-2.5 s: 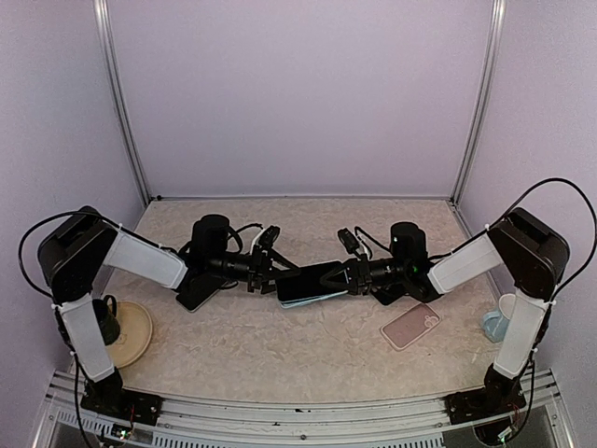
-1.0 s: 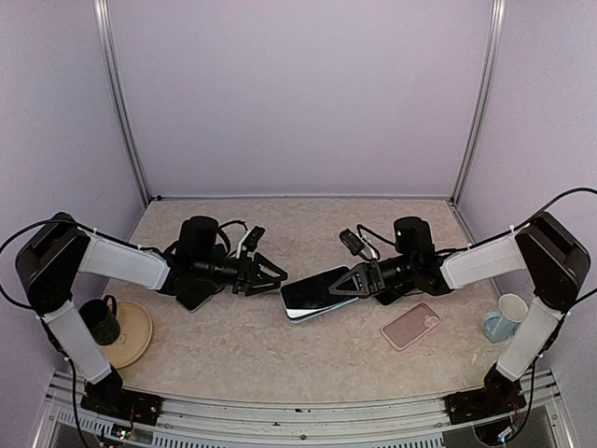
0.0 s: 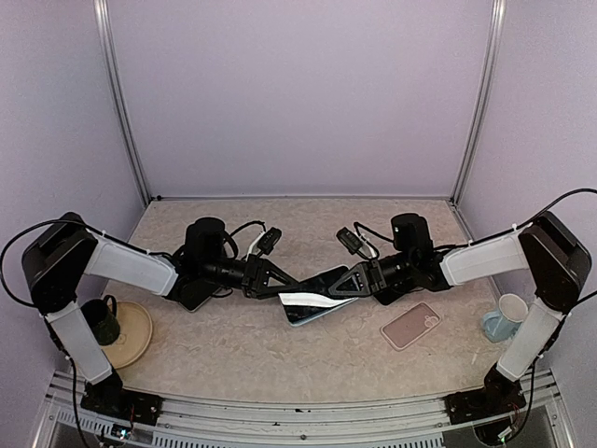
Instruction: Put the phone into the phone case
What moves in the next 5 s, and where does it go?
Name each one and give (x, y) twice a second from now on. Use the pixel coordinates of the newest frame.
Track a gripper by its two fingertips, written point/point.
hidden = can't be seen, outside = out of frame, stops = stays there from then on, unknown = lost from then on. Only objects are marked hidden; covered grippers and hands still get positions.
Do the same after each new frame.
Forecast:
black smartphone: (318, 294) (317, 295) (318, 297) (317, 299) (315, 301) (313, 301) (313, 296) (315, 288) (315, 282) stops
light blue phone case: (319, 297) (318, 297) (318, 299) (317, 301) (315, 303) (313, 303) (313, 298) (316, 291) (316, 284) stops
robot's left gripper: (296, 289)/(297, 286) (296, 290)/(296, 287) (295, 296)/(295, 291) (296, 297)/(296, 293) (291, 296)/(292, 293) (289, 297)/(290, 295) (285, 290)/(289, 281) (280, 295)/(283, 285) (293, 302)/(291, 294) stops
robot's right gripper: (330, 291)/(330, 291) (330, 291)/(330, 292) (330, 291)/(329, 291) (330, 292)/(330, 292) (328, 283)/(328, 286) (326, 289)/(326, 290) (326, 287)/(326, 288) (331, 277)/(331, 278) (333, 267)/(332, 268) (333, 265)/(332, 266) (333, 270)/(331, 274)

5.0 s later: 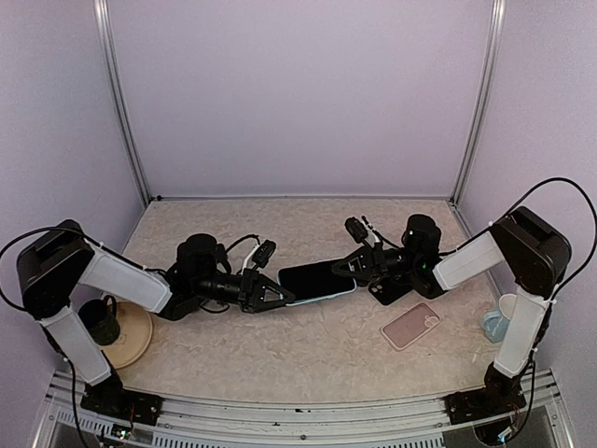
black smartphone: (316, 280) (315, 281) (314, 281) (313, 287) (313, 291) (313, 291) (312, 290) (310, 289) (310, 293) stops
light blue phone case: (317, 283) (316, 283) (314, 284) (313, 290) (313, 293) (313, 293) (312, 292) (310, 291) (310, 295) stops
robot's left gripper: (293, 299)/(293, 298) (288, 297)/(289, 296) (280, 284)/(282, 279) (282, 284)/(283, 279) (286, 288)/(286, 286) (285, 287)/(286, 284) (284, 287)/(285, 284) (281, 282)/(282, 280) (283, 291)/(283, 287) (286, 299)/(285, 292) (286, 296)/(285, 293)
robot's right gripper: (333, 270)/(331, 274) (331, 272)/(330, 273) (331, 273)/(330, 274) (330, 279)/(330, 280) (331, 281)/(330, 282) (330, 280)/(329, 280) (327, 279)/(325, 282) (325, 277)/(324, 278) (324, 282)/(324, 282) stops

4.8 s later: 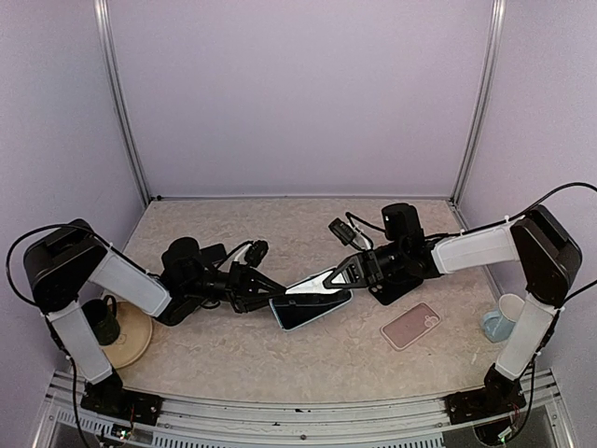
black smartphone: (311, 298) (311, 294) (309, 290) (307, 287) (308, 280) (310, 275) (311, 273) stops
light blue phone case: (311, 300) (311, 296) (309, 292) (307, 289) (308, 282) (310, 277) (311, 275) stops
robot's left gripper: (286, 296)/(285, 292) (286, 294)/(286, 292) (284, 289)/(286, 288) (283, 289)/(287, 283) (286, 290)/(289, 284) (287, 288)/(289, 284) (289, 286)/(289, 285) (288, 283)/(289, 282) (282, 282)/(286, 279) (281, 290)/(286, 287) (284, 289)/(286, 287)
robot's right gripper: (325, 285)/(324, 285) (325, 284)/(324, 285) (324, 280)/(323, 281) (321, 276)/(321, 276) (323, 266)/(323, 267) (326, 263)/(325, 264) (328, 262)/(327, 262) (328, 260)/(326, 262) (325, 265)/(324, 266) (328, 256)/(327, 256) (328, 257)/(327, 257)

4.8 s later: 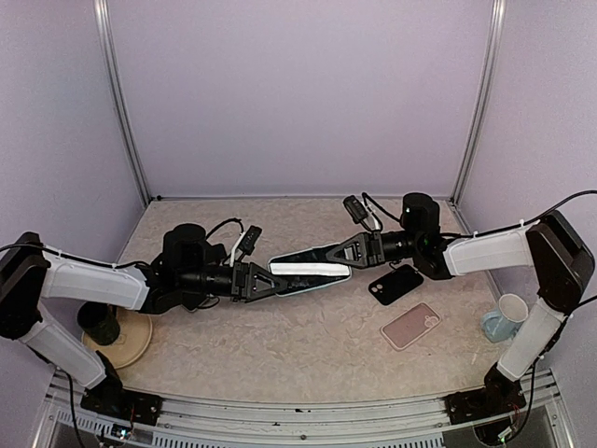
black smartphone: (310, 269) (311, 270) (311, 270) (312, 270) (312, 270) (312, 271) (312, 272) (312, 273) (318, 262) (318, 241) (312, 227)
light blue phone case: (310, 271) (311, 271) (311, 271) (312, 271) (312, 271) (312, 272) (312, 273) (312, 274) (318, 264) (318, 242) (312, 229)
robot's left gripper: (283, 288)/(286, 285) (285, 288)/(286, 288) (278, 284)/(283, 280) (279, 280)/(282, 277) (280, 279)/(281, 278) (278, 277)/(283, 272) (269, 272)/(279, 267) (258, 265)/(272, 262) (253, 267)/(269, 264) stops
robot's right gripper: (328, 256)/(327, 256) (329, 257)/(329, 257) (328, 256)/(328, 257) (328, 257)/(328, 257) (329, 257)/(328, 258) (328, 258)/(328, 258) (328, 259)/(328, 259) (329, 260)/(330, 261) (335, 255)/(335, 256) (332, 230)/(333, 231) (325, 218)/(326, 219)

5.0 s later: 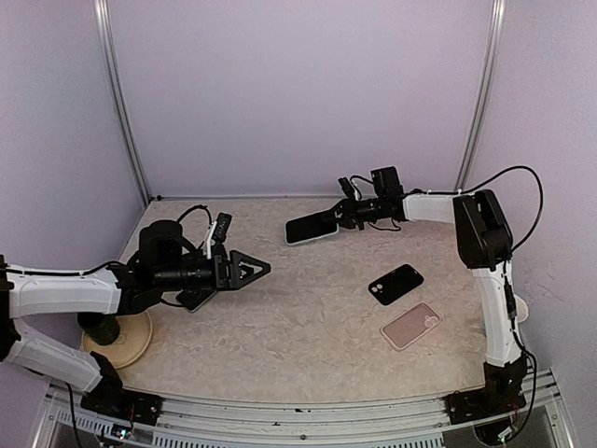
robot's left gripper: (253, 271)/(269, 268) (250, 276)/(265, 272) (250, 278)/(266, 274) (250, 277)/(266, 273) (250, 279)/(266, 275) (251, 279)/(266, 275) (251, 279)/(266, 275) (252, 281)/(268, 278) (253, 282)/(268, 279) (252, 284)/(267, 282) (242, 282)/(261, 277)
robot's right gripper: (325, 218)/(326, 219) (327, 223)/(328, 225) (329, 223)/(331, 227) (332, 226)/(337, 231) (334, 226)/(339, 232) (338, 224)/(345, 230) (345, 216)/(361, 224) (364, 233)/(387, 238) (379, 251)/(407, 254) (393, 263)/(422, 265) (397, 270)/(426, 274)

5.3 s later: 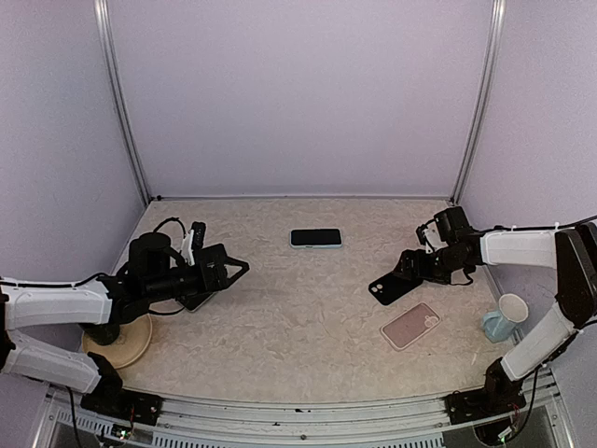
black phone case: (396, 285) (396, 285) (393, 282) (386, 276) (370, 274) (352, 283) (342, 292) (339, 300) stops
robot's left gripper: (226, 274)/(247, 266) (214, 269)/(235, 257) (214, 269)/(235, 258) (216, 275)/(236, 263) (215, 279)/(235, 267) (210, 280)/(231, 267) (202, 283)/(226, 267) (193, 283)/(217, 265) (187, 283)/(215, 269) (179, 282)/(209, 272) (187, 291)/(217, 281)
robot's right gripper: (396, 272)/(425, 276) (396, 277)/(425, 282) (391, 278)/(420, 283) (378, 267)/(406, 270) (352, 264)/(381, 263) (328, 277)/(354, 268) (318, 289)/(340, 276) (311, 303)/(330, 286) (311, 289)/(331, 274) (313, 292)/(334, 277) (314, 291)/(335, 276)

